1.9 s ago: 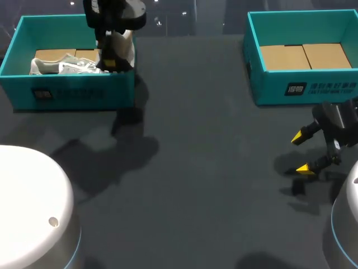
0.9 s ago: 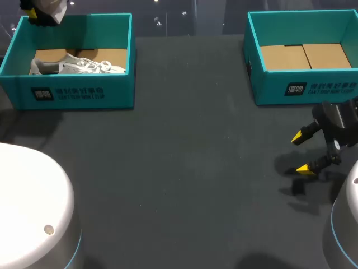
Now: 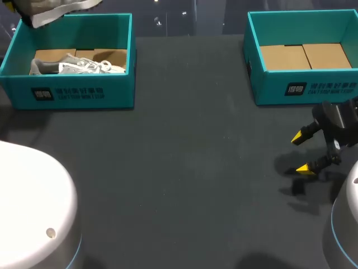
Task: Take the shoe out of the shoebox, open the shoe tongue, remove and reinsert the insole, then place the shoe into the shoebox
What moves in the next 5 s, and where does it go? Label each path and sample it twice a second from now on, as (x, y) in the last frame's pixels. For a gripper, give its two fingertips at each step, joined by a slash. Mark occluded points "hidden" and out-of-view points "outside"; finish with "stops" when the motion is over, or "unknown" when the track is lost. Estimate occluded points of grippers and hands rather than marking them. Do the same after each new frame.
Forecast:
beige sneaker: (56, 2) (66, 4) (67, 10) (66, 13) (68, 26) (75, 31) (79, 37) (82, 43) (84, 47) (84, 49) (83, 50)
robot's left gripper: (18, 8)/(12, 9) (16, 3)/(10, 2) (19, 6)/(13, 5) (18, 13)/(12, 12) (22, 26)/(17, 25) (31, 30)/(26, 29) (35, 36)/(30, 35) (40, 43)/(35, 42) (43, 48)/(39, 47) (44, 50)/(39, 49) (47, 50)/(38, 48)

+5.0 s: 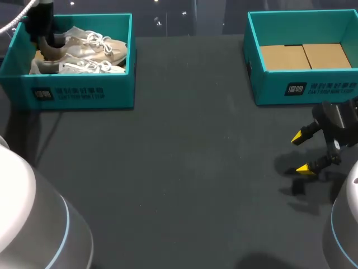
robot's left gripper: (47, 50)/(38, 48) (53, 43)/(33, 41) (49, 32)/(23, 30) (38, 34)/(10, 31) (35, 38)/(6, 35) (35, 54)/(6, 51) (44, 65)/(15, 63) (43, 72)/(21, 71) (43, 78)/(26, 76) (41, 80)/(29, 79) (35, 81)/(30, 81)

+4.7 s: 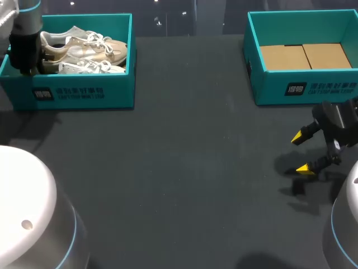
white and navy sneaker: (77, 75) (76, 72) (74, 69) (72, 65) (69, 56) (63, 42) (58, 27) (61, 24) (67, 29) (83, 45) (109, 81)
robot's left gripper: (38, 81)/(31, 80) (34, 81)/(29, 80) (30, 77)/(25, 76) (27, 68)/(23, 68) (23, 60)/(19, 60) (17, 46)/(12, 46) (4, 27)/outside (1, 14)/outside (1, 20)/outside (24, 40)/(18, 39) (45, 75)/(40, 74)

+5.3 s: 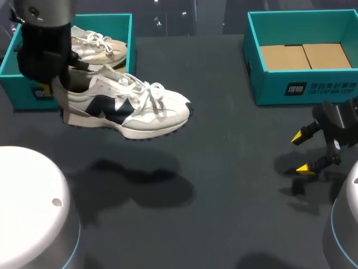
white and navy sneaker: (124, 105) (129, 112) (154, 135) (169, 141) (189, 154) (206, 164) (214, 174) stops
robot's left gripper: (59, 95)/(54, 94) (64, 100)/(58, 98) (96, 128)/(91, 127) (104, 128)/(99, 127) (129, 145)/(124, 145) (151, 155)/(146, 154) (159, 163)/(155, 162) (160, 164)/(156, 163) (160, 166)/(155, 166) (172, 164)/(151, 161) (175, 145)/(140, 148)

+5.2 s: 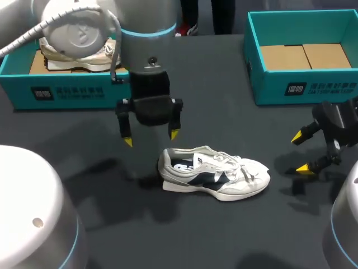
robot's left gripper: (167, 138)/(132, 144) (154, 132)/(120, 145) (139, 125)/(112, 148) (131, 132)/(111, 157) (123, 136)/(109, 162) (124, 148)/(115, 173) (116, 154)/(109, 180) (118, 154)/(112, 180) (122, 157)/(116, 183) (129, 160)/(125, 186) (137, 161)/(134, 187)

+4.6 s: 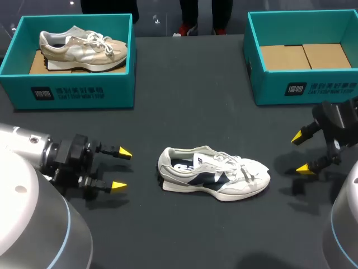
robot's left gripper: (131, 160)/(126, 186) (138, 161)/(135, 187) (144, 160)/(142, 186) (154, 160)/(151, 186) (164, 161)/(161, 186) (170, 160)/(167, 186) (178, 161)/(174, 186) (183, 161)/(181, 186) stops

